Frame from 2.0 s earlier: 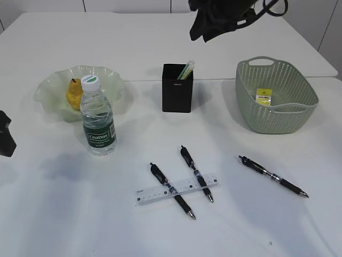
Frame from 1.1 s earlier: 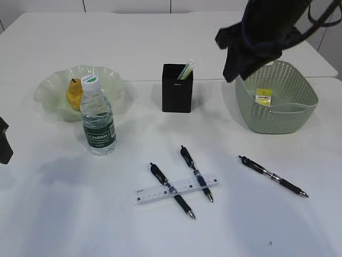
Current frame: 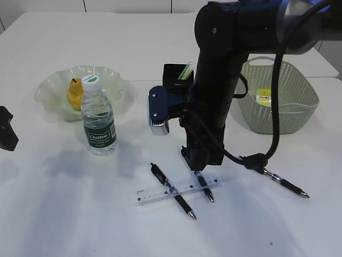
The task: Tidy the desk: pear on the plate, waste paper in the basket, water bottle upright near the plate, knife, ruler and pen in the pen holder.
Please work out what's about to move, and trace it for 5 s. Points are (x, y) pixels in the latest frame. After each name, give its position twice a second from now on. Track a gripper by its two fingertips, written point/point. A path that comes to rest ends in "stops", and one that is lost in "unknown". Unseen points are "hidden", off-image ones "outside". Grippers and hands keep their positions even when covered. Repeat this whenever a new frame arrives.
robot's left gripper: outside/(10, 145) outside/(13, 138) outside/(13, 136) outside/(14, 133) outside/(15, 129) stops
robot's right gripper: (198, 165)/(195, 153) (193, 178)/(189, 164) (195, 187)/(193, 172) (180, 193)/(182, 178) (188, 178)/(187, 161) (189, 190)/(186, 172) (188, 191)/(184, 173) (189, 197)/(185, 178) (189, 198)/(185, 180) (190, 195)/(186, 181) (190, 194)/(186, 180)

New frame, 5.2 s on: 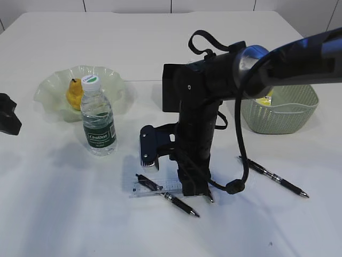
clear plastic ruler: (175, 186) (172, 170) (159, 140) (173, 90) (175, 42) (169, 28) (166, 39) (165, 49) (164, 57) (165, 59) (170, 79)
robot's left gripper: outside/(14, 129) outside/(14, 129) outside/(13, 133) outside/(13, 136) outside/(19, 135) stops
robot's right gripper: (189, 191)/(186, 178) (187, 178)/(183, 164) (178, 153)/(176, 139) (184, 105)/(188, 94) (176, 51)/(184, 43) (168, 47)/(178, 40) (165, 49)/(174, 43) (162, 56)/(171, 49) (162, 63)/(170, 57) stops

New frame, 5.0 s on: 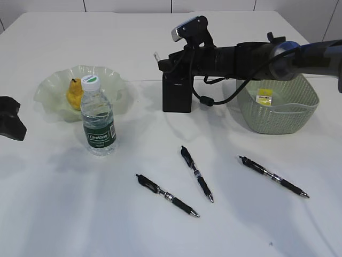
robot's left gripper: outside/(19, 135) outside/(19, 135) outside/(17, 140) outside/(15, 144) outside/(14, 144) outside/(14, 143) outside/(16, 140) outside/(16, 137) stops
robot's right gripper: (162, 66)/(171, 60) (162, 51)/(172, 46) (170, 32)/(180, 26) (217, 3)/outside (264, 57)/(278, 49) (272, 139)/(284, 130) (263, 166)/(272, 155) (258, 173)/(264, 161) (258, 169)/(264, 157) (257, 173)/(264, 162) (256, 174)/(263, 163)

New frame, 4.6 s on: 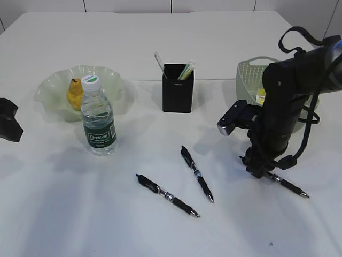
black gel pen: (274, 177) (273, 177) (273, 178) (273, 179) (273, 180) (273, 181) (272, 181) (258, 161) (230, 117) (202, 73) (185, 49)
robot's right gripper: (257, 174)/(263, 163) (256, 174)/(262, 163) (257, 173)/(259, 169) (256, 175)/(258, 172) (257, 173)/(259, 170) (255, 174)/(258, 171) (255, 174)/(258, 171) (248, 162)/(250, 160) (221, 113)/(224, 111) (194, 51)/(197, 49) (178, 39)/(181, 37)

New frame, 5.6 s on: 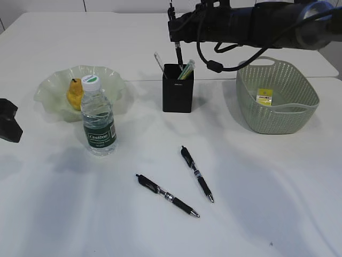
black gel pen: (176, 37) (174, 59) (173, 65) (174, 72) (174, 80) (175, 84) stops
robot's left gripper: outside/(16, 136) outside/(16, 136) outside/(16, 136) outside/(16, 136) outside/(16, 136) outside/(13, 144) outside/(12, 147) outside/(12, 146) outside/(12, 145) outside/(13, 142) outside/(14, 142)
robot's right gripper: (172, 26)/(176, 25) (170, 46)/(173, 45) (168, 51)/(172, 50) (165, 47)/(175, 44) (163, 41)/(174, 40) (190, 33)/(204, 28) (176, 118)/(190, 109) (183, 157)/(197, 148) (193, 161)/(209, 153) (195, 158)/(211, 150) (187, 161)/(203, 154)

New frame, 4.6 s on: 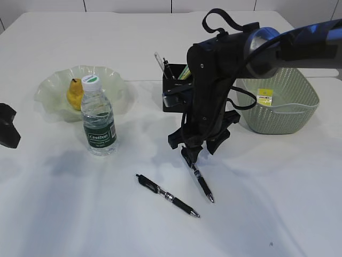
black gel pen: (197, 173) (197, 173) (197, 173) (197, 173) (197, 173) (198, 173) (199, 155) (198, 122) (189, 59) (175, 28) (175, 39)
robot's right gripper: (194, 157)/(210, 150) (186, 160)/(201, 153) (185, 162)/(201, 155) (186, 163)/(201, 156) (186, 164)/(201, 157) (189, 163)/(194, 161) (189, 162)/(193, 160) (197, 110)/(201, 109) (183, 45)/(187, 44) (172, 14)/(175, 13) (173, 29)/(177, 28)

